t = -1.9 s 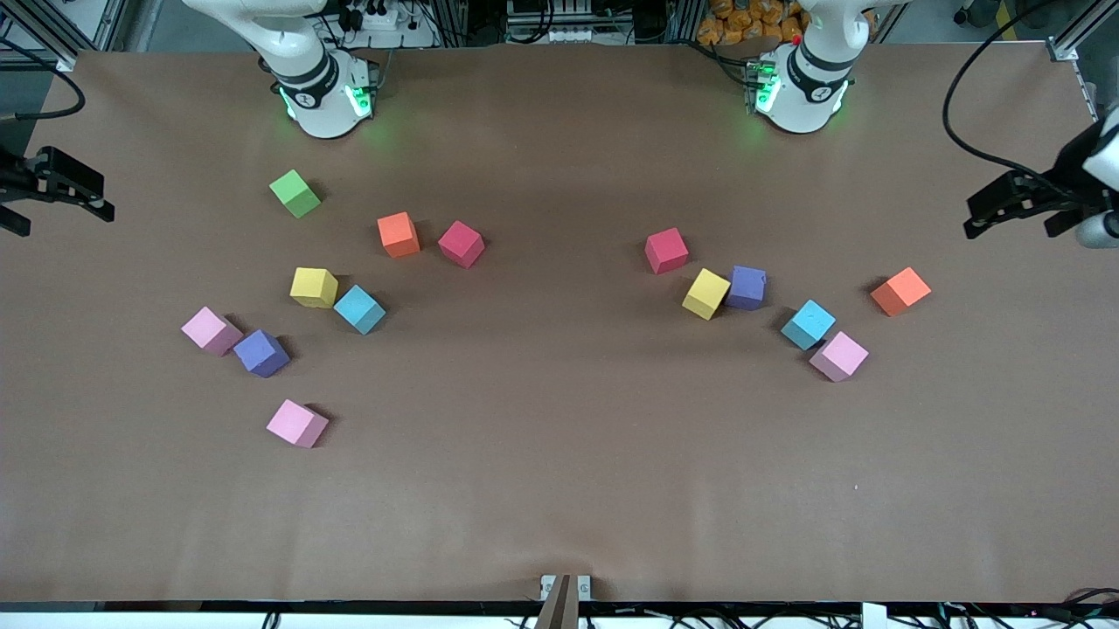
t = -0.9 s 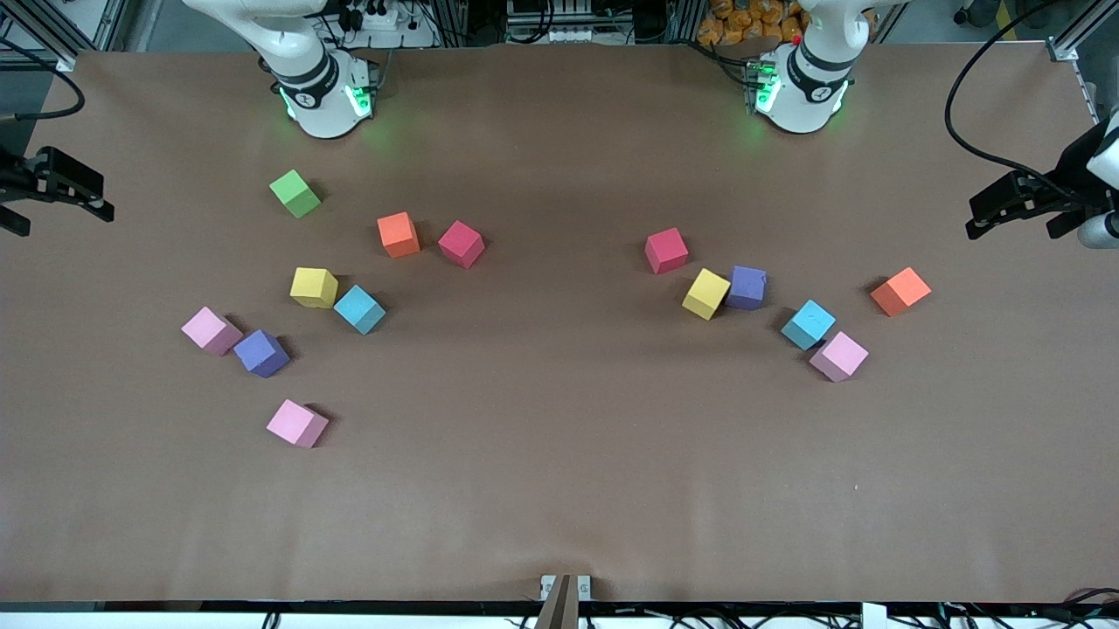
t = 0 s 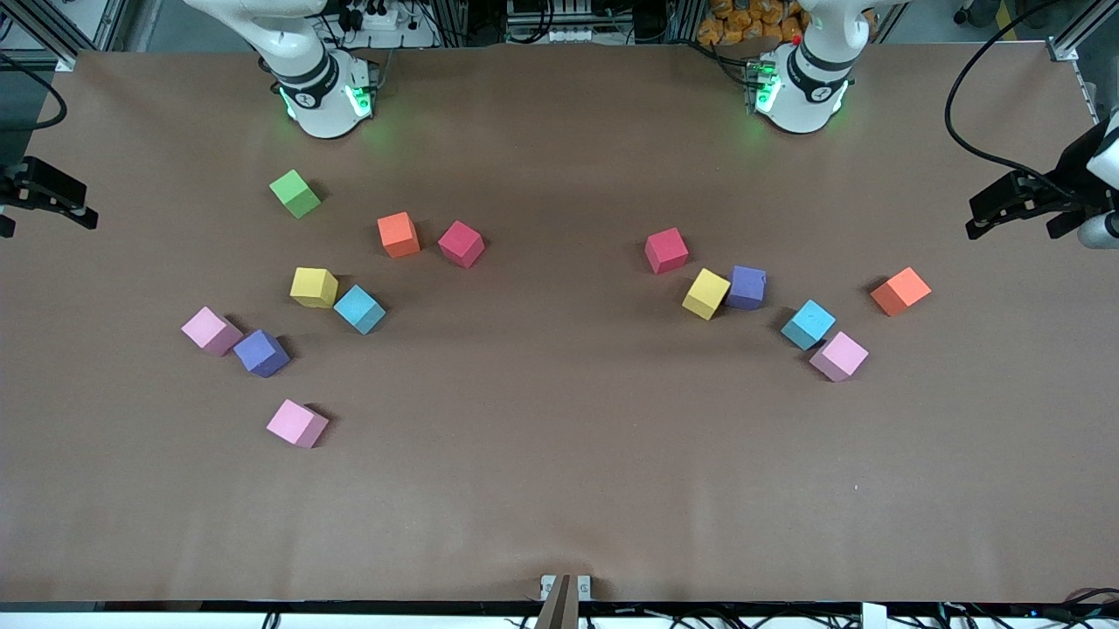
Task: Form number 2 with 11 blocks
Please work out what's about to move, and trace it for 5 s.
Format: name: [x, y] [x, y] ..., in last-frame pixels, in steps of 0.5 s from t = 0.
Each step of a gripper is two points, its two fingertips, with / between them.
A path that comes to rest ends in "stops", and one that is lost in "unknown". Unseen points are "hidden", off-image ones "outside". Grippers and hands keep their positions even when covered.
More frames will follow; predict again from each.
robot's left gripper: [971, 235]/[1045, 233] [971, 235]/[1045, 233] [960, 239]/[1033, 237] [866, 242]/[930, 242] [753, 248]/[809, 244] [756, 264]/[807, 253] [789, 294]/[833, 272] [774, 296]/[813, 269] [765, 300]/[793, 264] [758, 306]/[776, 267] [745, 298]/[761, 260]
robot's right gripper: [18, 230]/[94, 223] [18, 231]/[94, 223] [20, 233]/[96, 226] [28, 241]/[103, 233] [106, 289]/[173, 277] [200, 332]/[261, 315] [316, 322]/[367, 296] [405, 283]/[444, 252] [441, 247]/[471, 214] [439, 254]/[466, 221] [445, 261]/[470, 228]

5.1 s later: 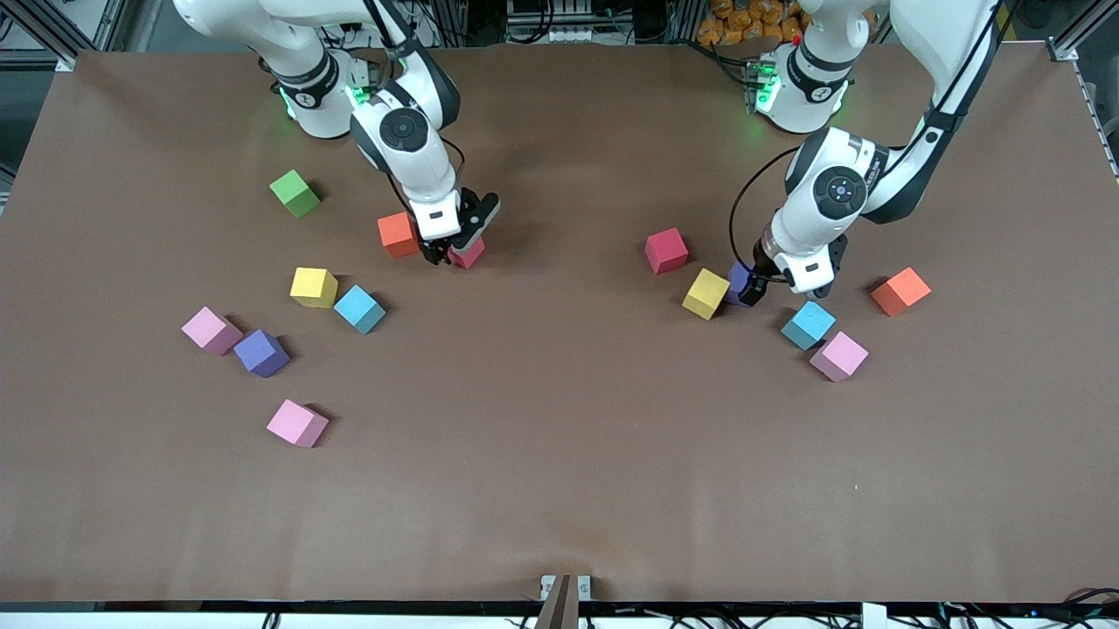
crimson block: [460, 245] [462, 246] [453, 248] [396, 276] [393, 279] [400, 277] [409, 274] [411, 274] [414, 269] [400, 274] [384, 280]
purple block: [747, 288] [747, 288] [747, 288] [747, 288] [747, 288] [747, 288] [747, 288] [748, 288] [710, 268] [646, 237] [581, 206]
robot's left gripper: [744, 297]/[759, 259] [742, 302]/[753, 263] [740, 300]/[753, 262] [746, 304]/[758, 267] [747, 309]/[759, 271] [746, 309]/[757, 271] [745, 309]/[755, 274] [749, 301]/[757, 275] [710, 283]/[718, 254] [606, 219]/[613, 191] [545, 193]/[549, 166]
robot's right gripper: [446, 261]/[471, 229] [450, 260]/[469, 235] [440, 258]/[457, 237] [380, 287]/[401, 265] [378, 289]/[399, 267] [380, 289]/[401, 267] [391, 285]/[411, 263] [393, 285]/[413, 262] [399, 282]/[419, 259] [387, 286]/[407, 263] [359, 295]/[376, 270]

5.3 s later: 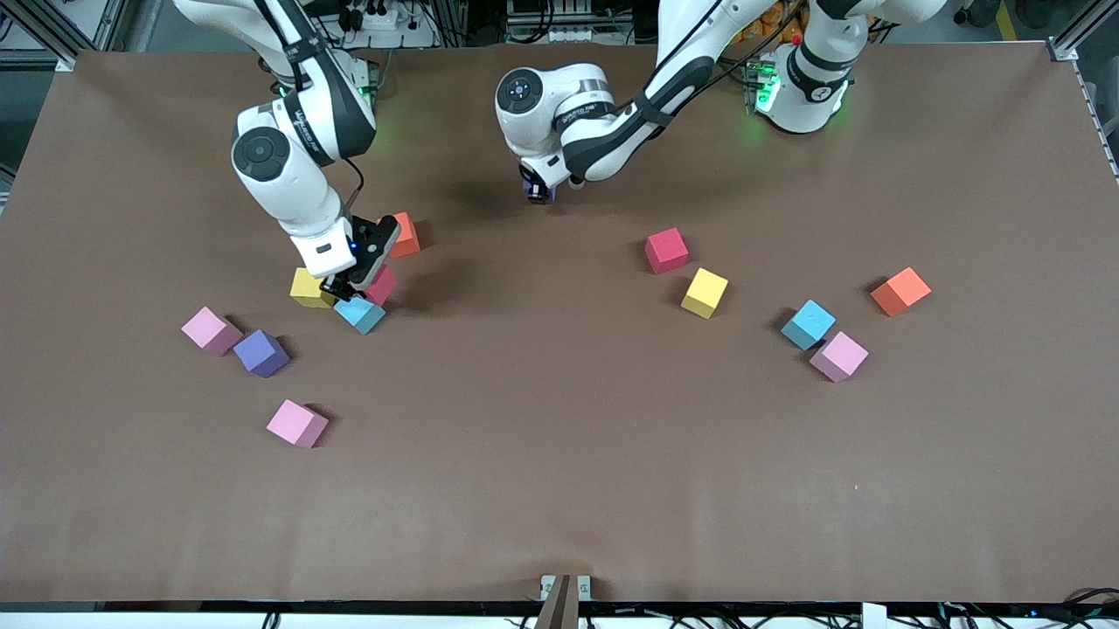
crimson block: [374, 283] [374, 283] [374, 283] [374, 283] [383, 281] [409, 272] [458, 242] [507, 211] [521, 203] [531, 198] [528, 196]
robot's left gripper: [542, 197]/[545, 171] [551, 206]/[553, 180] [561, 201]/[563, 177] [561, 205]/[562, 180] [562, 208]/[564, 174] [564, 208]/[566, 169] [602, 244]/[601, 203] [666, 288]/[667, 244] [659, 277]/[681, 239] [642, 264]/[677, 240] [644, 253]/[680, 232]
robot's right gripper: [361, 295]/[376, 270] [363, 297]/[376, 270] [363, 298]/[376, 272] [363, 298]/[376, 272] [365, 298]/[378, 271] [396, 290]/[405, 263] [452, 265]/[457, 239] [504, 226]/[505, 202] [517, 218]/[517, 193] [529, 212]/[528, 188] [527, 211]/[526, 187]

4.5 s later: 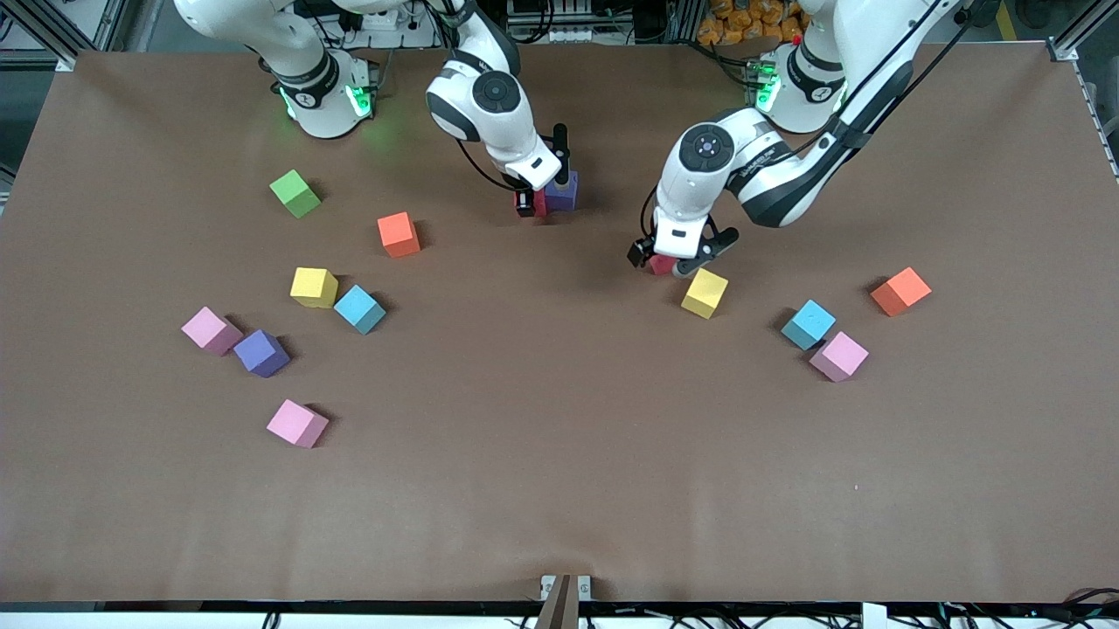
crimson block: [666, 250] [666, 250] [666, 250] [666, 250] [668, 255] [653, 245] [644, 238] [667, 250] [664, 246] [652, 234] [638, 222]
robot's left gripper: [642, 263]/[677, 240] [644, 253]/[680, 232] [648, 255]/[684, 235] [652, 262]/[685, 243] [658, 265]/[679, 250] [648, 256]/[663, 234] [644, 250]/[650, 225] [674, 267]/[676, 240] [671, 262]/[672, 235] [656, 247]/[655, 220] [642, 232]/[639, 205]
robot's right gripper: [529, 212]/[528, 188] [526, 211]/[526, 187] [525, 204]/[525, 180] [526, 203]/[525, 179] [526, 203]/[526, 178] [527, 203]/[526, 178] [526, 204]/[525, 178] [526, 205]/[525, 177] [525, 206]/[525, 176] [524, 207]/[524, 173] [510, 199]/[510, 159]

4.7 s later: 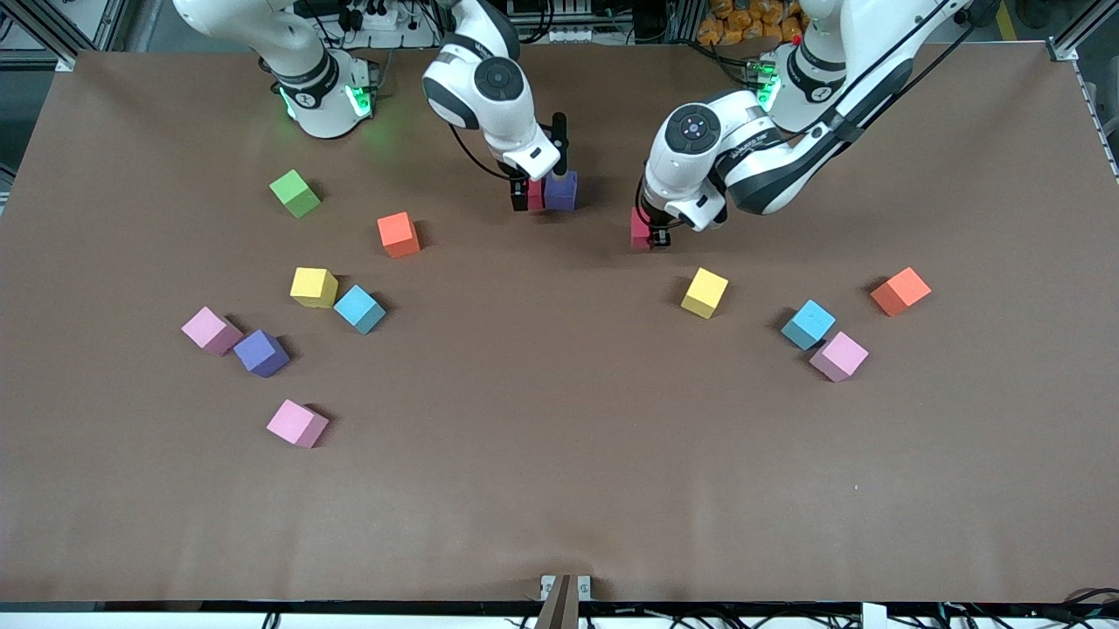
crimson block: [647, 229] [630, 217] [613, 206] [596, 194] [592, 194] stops
robot's left gripper: [652, 242]/[650, 215] [626, 221]/[624, 195] [603, 206]/[604, 180] [600, 208]/[600, 182] [596, 208]/[596, 182] [592, 209]/[591, 183] [586, 206]/[587, 181] [586, 209]/[586, 179] [588, 215]/[587, 174] [586, 206]/[587, 165] [608, 224]/[609, 180]
robot's right gripper: [522, 206]/[522, 168] [483, 194]/[487, 152] [387, 247]/[393, 201] [348, 281]/[351, 235] [310, 312]/[324, 269] [288, 324]/[319, 287] [327, 313]/[360, 279] [342, 324]/[372, 289] [344, 328]/[373, 294] [349, 327]/[373, 299] [348, 327]/[367, 306]

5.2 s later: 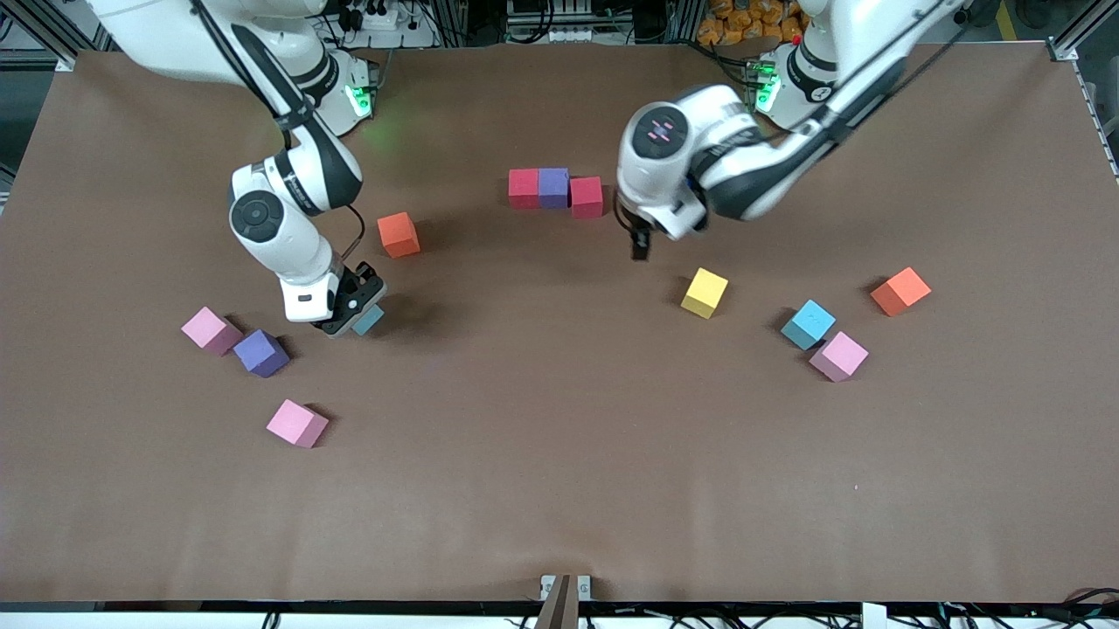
light blue block: [360, 311] [417, 290] [520, 247] [581, 248] [591, 243] [593, 229] [590, 230] [588, 230] [587, 231] [585, 224] [584, 222]
robot's left gripper: [637, 251]/[637, 206] [709, 302]/[711, 257] [717, 309]/[727, 267] [711, 313]/[726, 274] [708, 313]/[722, 274] [702, 312]/[717, 274] [702, 310]/[713, 285] [703, 319]/[714, 295] stops
robot's right gripper: [349, 325]/[370, 304] [402, 301]/[428, 284] [500, 255]/[529, 246] [567, 251]/[596, 247] [574, 250]/[601, 247] [579, 234]/[606, 231] [575, 236]/[602, 232] [573, 236]/[600, 232] [573, 236]/[600, 232] [570, 228]/[597, 224] [568, 223]/[595, 219]

